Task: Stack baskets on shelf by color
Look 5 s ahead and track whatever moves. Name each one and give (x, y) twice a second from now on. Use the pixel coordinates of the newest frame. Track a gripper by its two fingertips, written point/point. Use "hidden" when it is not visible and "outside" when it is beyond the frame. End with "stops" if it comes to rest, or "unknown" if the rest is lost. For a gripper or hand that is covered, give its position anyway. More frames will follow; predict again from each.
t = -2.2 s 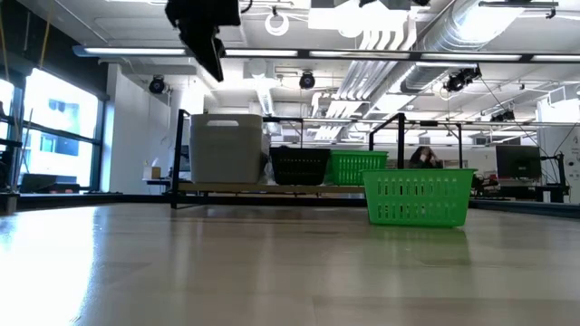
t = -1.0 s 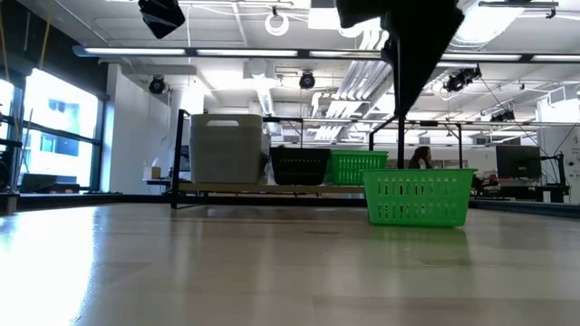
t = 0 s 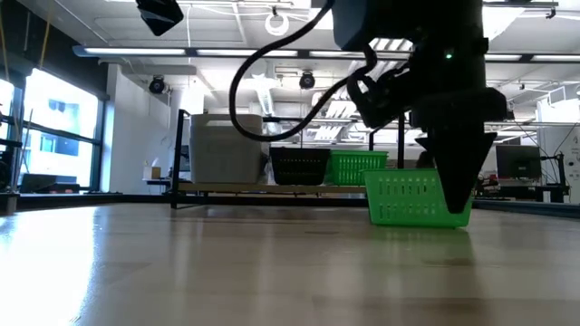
green plastic basket: (420, 197) (386, 149) (352, 102) (351, 61) (353, 102) (351, 112) (352, 131) (354, 138) (356, 142) (359, 155) (361, 163)
robot's left gripper: (177, 19)/(169, 4) (177, 19)/(169, 4) (177, 19)/(169, 4) (178, 19)/(169, 4) (185, 29)/(179, 17) (191, 29)/(188, 17) (191, 33)/(190, 22) stops
robot's right gripper: (449, 213)/(449, 208) (411, 173)/(411, 173) (378, 107)/(378, 107) (368, 65)/(368, 65) (377, 106)/(377, 106) (371, 113)/(371, 113) (374, 134)/(374, 134) (377, 142)/(377, 142) (378, 143)/(378, 143) (379, 143)/(376, 142) (373, 113)/(373, 114)

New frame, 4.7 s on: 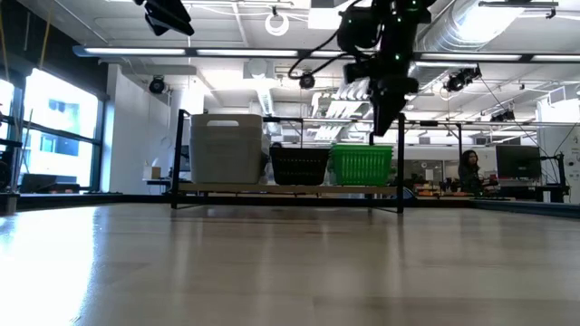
robot's left gripper: (192, 33)/(189, 23) (193, 29)/(190, 17) (174, 8)/outside (138, 19)/(127, 4) (144, 65)/(136, 53) (154, 92)/(149, 81) stops
robot's right gripper: (379, 136)/(377, 135) (369, 102)/(371, 104) (338, 57)/(342, 65) (322, 23)/(328, 35) (365, 1)/(369, 12) outside/(447, 0) (465, 18)/(461, 29) (456, 68)/(453, 78) (449, 87)/(446, 97) (448, 94)/(445, 102) (448, 95)/(445, 102)

